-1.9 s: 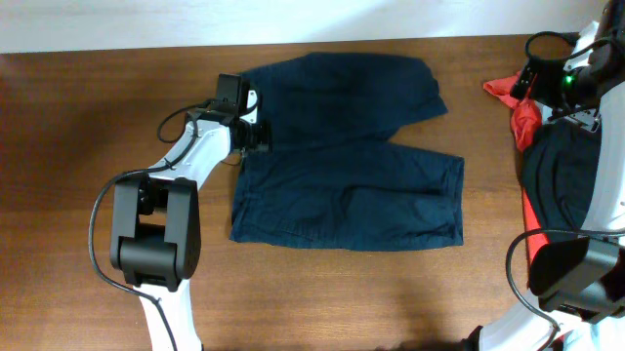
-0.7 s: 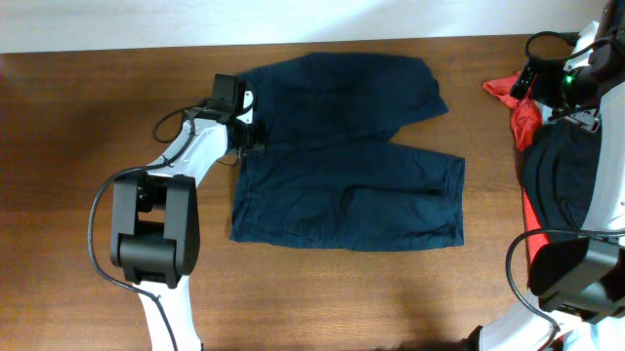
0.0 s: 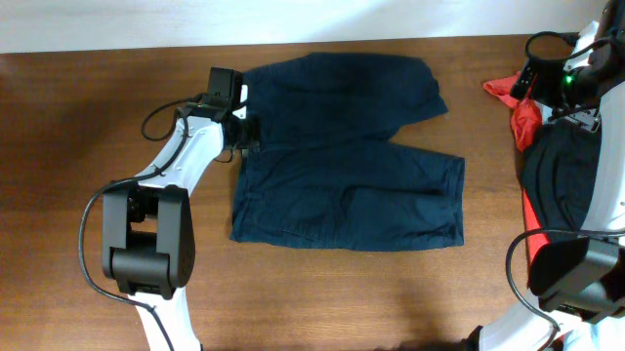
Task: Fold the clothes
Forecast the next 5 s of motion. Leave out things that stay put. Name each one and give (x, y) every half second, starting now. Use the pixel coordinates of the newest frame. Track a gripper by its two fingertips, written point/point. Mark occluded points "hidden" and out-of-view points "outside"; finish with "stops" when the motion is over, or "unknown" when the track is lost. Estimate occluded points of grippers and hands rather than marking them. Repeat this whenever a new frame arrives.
robot's left gripper: (238, 136)/(253, 135) (244, 140)/(258, 139) (253, 141)/(253, 141) (249, 134)/(249, 134) (238, 142)/(239, 142) (213, 125)/(246, 123) (190, 114)/(225, 103) (179, 118)/(217, 102) stops
robot's right gripper: (512, 90)/(559, 112) (512, 90)/(559, 112) (512, 90)/(559, 112) (512, 90)/(559, 112) (512, 90)/(559, 112) (512, 90)/(559, 112) (520, 70)/(568, 92) (514, 75)/(561, 97) (485, 146)/(497, 152) (448, 159)/(466, 166) (431, 160)/(446, 163)

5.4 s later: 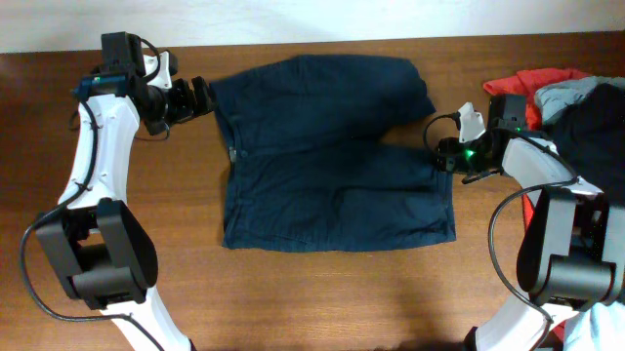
robot's left gripper: (180, 118)/(217, 102) (180, 118)/(217, 102) (180, 118)/(217, 102) (180, 118)/(217, 102) (180, 118)/(217, 102) (180, 118)/(217, 102) (180, 118)/(217, 102) (179, 112)/(216, 96) (185, 146)/(222, 128) (209, 219)/(245, 205) (224, 250)/(259, 245)
robot's right gripper: (430, 158)/(444, 160) (443, 162)/(444, 162) (446, 139)/(447, 139) (439, 140)/(470, 146) (461, 193)/(491, 206) (446, 213)/(470, 226) (449, 218)/(458, 224) (453, 223)/(453, 223) stops

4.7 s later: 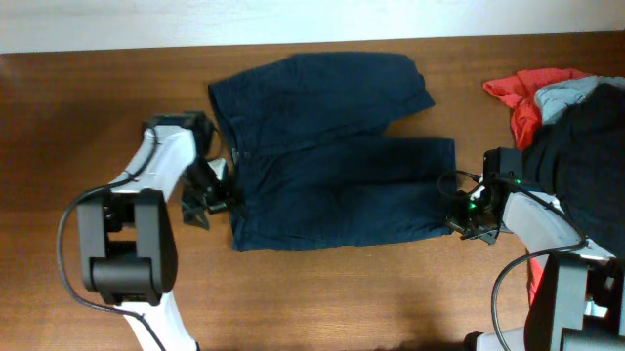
navy blue shorts: (332, 152) (332, 152) (333, 152) (330, 153) (326, 166) (323, 173) (328, 164) (329, 156) (323, 149) (317, 145) (311, 144)
robot's left gripper: (213, 230)/(248, 221) (228, 251)/(253, 247) (245, 247)/(246, 247) (236, 220)/(237, 220) (229, 242)/(230, 242) (220, 247)/(221, 247) (217, 206)/(220, 206) (203, 168)/(206, 167) (206, 144)/(209, 144) (205, 127)/(207, 126) (206, 135)/(209, 135)
robot's right gripper: (453, 225)/(454, 225) (453, 225)/(454, 225) (453, 226)/(453, 226) (463, 222)/(463, 222) (472, 219)/(472, 219) (483, 219)/(483, 219) (488, 182)/(488, 182) (455, 135)/(455, 135) (445, 100)/(445, 100) (419, 94)/(420, 94) (406, 100)/(406, 100)

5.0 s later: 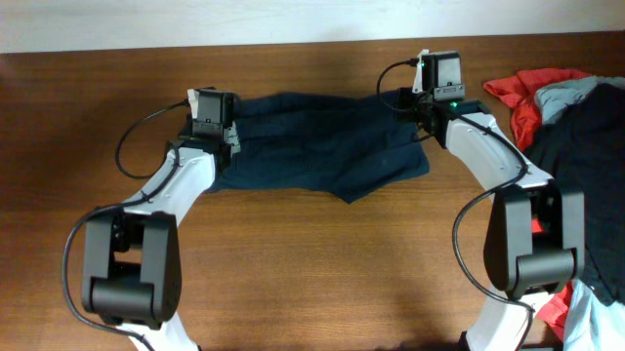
navy blue shorts: (311, 144) (304, 142) (301, 140) stops
robot's left gripper: (206, 135)/(209, 135) (192, 132)/(198, 130) (166, 119)/(206, 106) (207, 96)/(207, 96) (227, 106)/(227, 106) (222, 102)/(222, 102) (229, 105)/(231, 104) (263, 140)/(265, 139) (273, 147)/(275, 147) (274, 169)/(276, 169) (272, 171)/(272, 171)
robot's right gripper: (406, 100)/(406, 100) (398, 98)/(402, 98) (386, 90)/(416, 91) (397, 81)/(397, 81) (368, 93)/(369, 93) (362, 107)/(366, 107) (349, 107)/(352, 107) (317, 152)/(317, 152) (316, 158)/(317, 158) (318, 170)/(318, 170) (339, 179)/(339, 179)

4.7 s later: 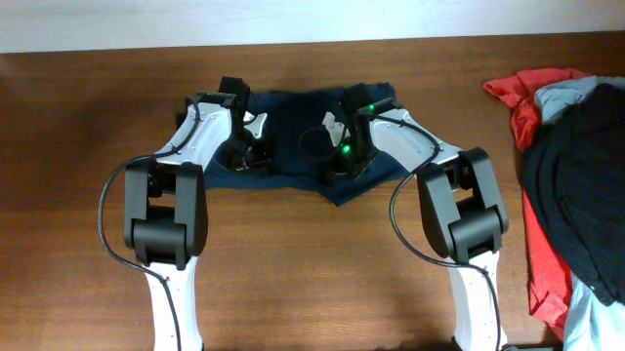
robot's left gripper: (273, 171)/(275, 171) (268, 172)/(268, 172) (261, 135)/(261, 135) (261, 101)/(261, 101) (264, 105)/(264, 105) (249, 108)/(249, 108) (226, 88)/(226, 88) (165, 107)/(185, 100) (180, 147)/(208, 134) (186, 158)/(213, 146) (175, 159)/(208, 148)
robot's right gripper: (321, 179)/(321, 179) (365, 171)/(365, 171) (374, 149)/(374, 149) (337, 100)/(337, 100) (324, 108)/(324, 108) (373, 98)/(373, 98) (409, 104)/(410, 104) (418, 95)/(418, 95) (339, 115)/(340, 115) (325, 141)/(325, 141) (323, 154)/(323, 154)

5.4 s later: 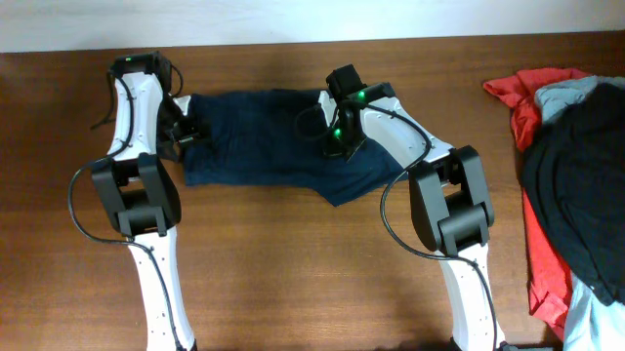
navy blue shorts: (301, 140) (302, 140) (307, 136) (310, 132) (305, 128) (305, 128) (305, 128) (311, 127) (317, 126) (320, 125) (322, 124)
robot's left gripper: (183, 160)/(216, 150) (205, 157)/(205, 157) (207, 131)/(208, 131) (216, 127)/(217, 127) (210, 118)/(211, 118) (210, 118)/(211, 118) (210, 118)/(211, 118) (223, 109)/(224, 109) (244, 106)/(246, 106) (243, 98)/(244, 98) (260, 101)/(261, 101)
robot's right gripper: (323, 154)/(323, 153) (323, 154)/(323, 154) (321, 139)/(321, 139) (304, 146)/(304, 145) (309, 162)/(309, 162) (307, 163)/(307, 163) (303, 149)/(303, 149) (302, 159)/(303, 159) (298, 159)/(298, 159) (315, 115)/(316, 115) (302, 132)/(302, 131)

